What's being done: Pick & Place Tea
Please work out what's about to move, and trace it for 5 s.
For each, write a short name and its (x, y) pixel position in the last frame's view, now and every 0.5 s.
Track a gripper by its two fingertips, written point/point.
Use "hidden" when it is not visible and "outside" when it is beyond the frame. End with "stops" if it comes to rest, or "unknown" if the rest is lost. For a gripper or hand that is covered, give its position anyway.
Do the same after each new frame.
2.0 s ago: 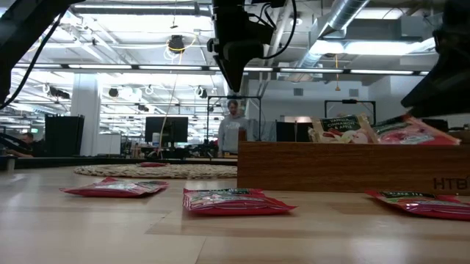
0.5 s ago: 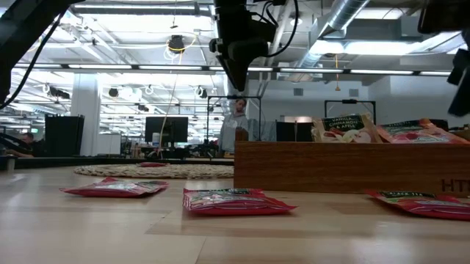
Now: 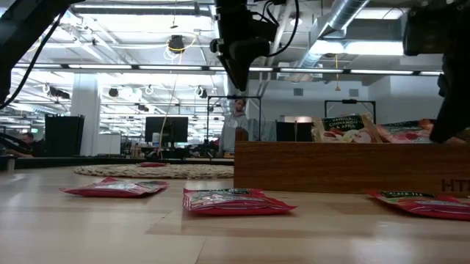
orange-pink tea packet: (419, 144) (413, 147) (411, 147) stops
robot's left gripper: (240, 88)/(243, 90) (243, 88)/(247, 90) (246, 87)/(250, 89) (247, 87)/(251, 89) (250, 86)/(254, 88) (251, 85)/(255, 87) (252, 85)/(256, 87) (252, 85)/(256, 87) (252, 85)/(256, 87) (268, 104)/(272, 103) (266, 123)/(266, 122)
robot's right gripper: (434, 139)/(434, 139) (430, 148)/(430, 148) (411, 121)/(411, 121) (413, 138)/(413, 138) (419, 139)/(419, 139) (416, 146)/(416, 146) (420, 155)/(420, 155) (419, 154)/(419, 154) (404, 72)/(404, 72) (409, 54)/(409, 54) (417, 65)/(417, 65)

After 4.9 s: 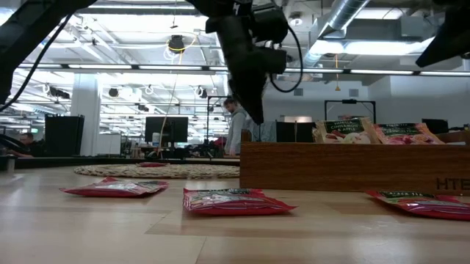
wooden tea box: (358, 166) (358, 166) (358, 166) (361, 166) (364, 166) (367, 166) stops
orange-pink tea packet: (410, 146) (410, 146) (410, 146) (415, 146) (421, 146) (426, 146) (429, 146) stops
red strawberry tea packet: hidden hidden hidden hidden hidden hidden hidden (316, 82) (318, 48) (317, 37) (315, 40)
robot's left gripper: (262, 124)/(263, 123) (273, 142)/(271, 140) (275, 160)/(273, 161) (274, 177)/(270, 180) (273, 182)/(270, 185) (283, 169)/(283, 169) (290, 118)/(290, 118) (310, 77)/(310, 77) (308, 49)/(308, 49) (309, 31)/(309, 31) (303, 37)/(303, 37)
robot's right gripper: (418, 66)/(418, 66) (417, 64)/(417, 64) (416, 63)/(416, 63) (416, 63)/(416, 63) (416, 63)/(416, 63) (416, 63)/(416, 63) (412, 52)/(412, 52) (380, 34)/(380, 34) (347, 36)/(352, 45) (323, 19)/(327, 32) (318, 30)/(322, 42)

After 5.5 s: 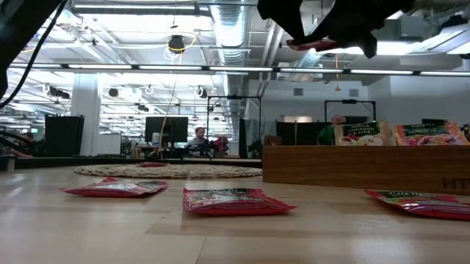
red strawberry tea packet: (313, 44) (311, 43) (304, 50) (284, 61) (285, 60) (292, 56) (298, 52) (301, 54) (302, 56) (303, 58) (306, 49)
robot's left gripper: (303, 39)/(303, 39) (300, 42)/(300, 42) (290, 46)/(290, 46) (270, 57)/(270, 57) (277, 53)/(277, 53) (280, 51)/(280, 51) (287, 47)/(287, 47) (288, 46)/(288, 46) (287, 48)/(287, 48) (284, 51)/(285, 54) (232, 67)/(235, 71)
robot's right gripper: (311, 41)/(314, 50) (310, 43)/(310, 44) (311, 40)/(311, 40) (313, 43)/(313, 43) (310, 46)/(312, 52) (300, 33)/(304, 52) (301, 36)/(303, 47) (302, 44)/(302, 44) (302, 46)/(302, 46) (302, 46)/(302, 46) (307, 41)/(307, 41)

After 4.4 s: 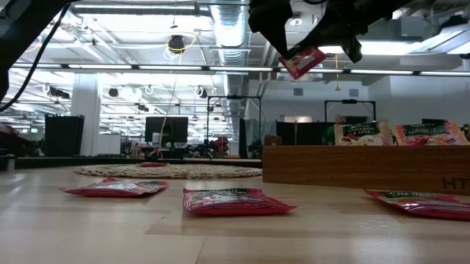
red strawberry tea packet: (302, 60) (305, 51) (293, 52) (285, 85) (295, 113) (298, 123) (301, 132) (308, 142) (313, 147) stops
robot's left gripper: (284, 51)/(284, 53) (246, 62)/(247, 68) (227, 57)/(231, 60) (238, 40)/(243, 41) (229, 62)/(234, 64) (232, 61)/(237, 62) (233, 61)/(237, 62) (233, 61)/(237, 62) (239, 67)/(242, 65) (242, 113)/(247, 110) (255, 108)/(261, 103)
robot's right gripper: (302, 46)/(302, 46) (304, 43)/(304, 43) (300, 35)/(300, 35) (291, 64)/(291, 64) (297, 89)/(297, 89) (300, 102)/(300, 102) (297, 109)/(297, 109) (293, 107)/(301, 112) (300, 83)/(306, 86) (405, 76)/(405, 76) outside

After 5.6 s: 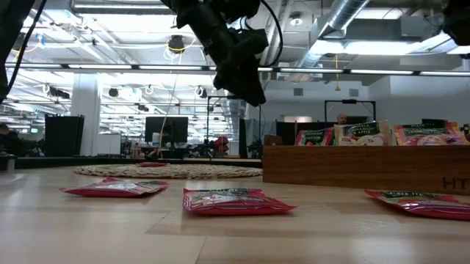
orange-pink tea packet: (432, 146) (432, 146) (429, 147) (416, 147) stops
red strawberry tea packet: (313, 147) (313, 147) (312, 147) (308, 147) (308, 147) (308, 147) (307, 146) (307, 146) (304, 143) (300, 138) (297, 136)
robot's left gripper: (260, 104)/(266, 101) (257, 105)/(263, 103) (257, 105)/(263, 103) (257, 105)/(262, 103) (250, 95)/(255, 92) (235, 52)/(241, 45) (209, 51)/(214, 44) (205, 54)/(209, 47) stops
robot's right gripper: outside outside outside outside (409, 38)/(409, 38) (343, 59)/(343, 61) (315, 104)/(313, 106) (304, 119)/(301, 123) (300, 133)/(297, 137) (297, 135)/(296, 136) (294, 120)/(294, 120)

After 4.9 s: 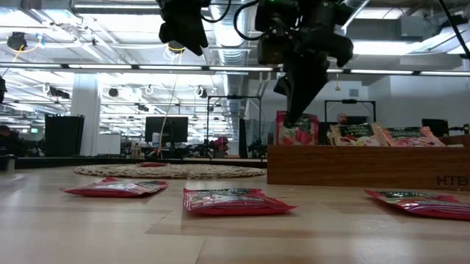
red strawberry tea packet: (297, 134) (299, 143) stops
red black-tea packet: (424, 205) (424, 205) (424, 205) (424, 205) (424, 205) (421, 204) (417, 202) (416, 200) (415, 197) (414, 196) (393, 169)
robot's right gripper: (291, 121)/(291, 121) (296, 119)/(296, 120) (297, 114)/(293, 119) (378, 35)/(363, 50) (412, 122)/(394, 134) (389, 188)/(377, 190) (390, 179)/(378, 182) (391, 189)/(378, 189) (401, 204)/(393, 204) (398, 204)/(398, 204) (391, 153)/(391, 153)

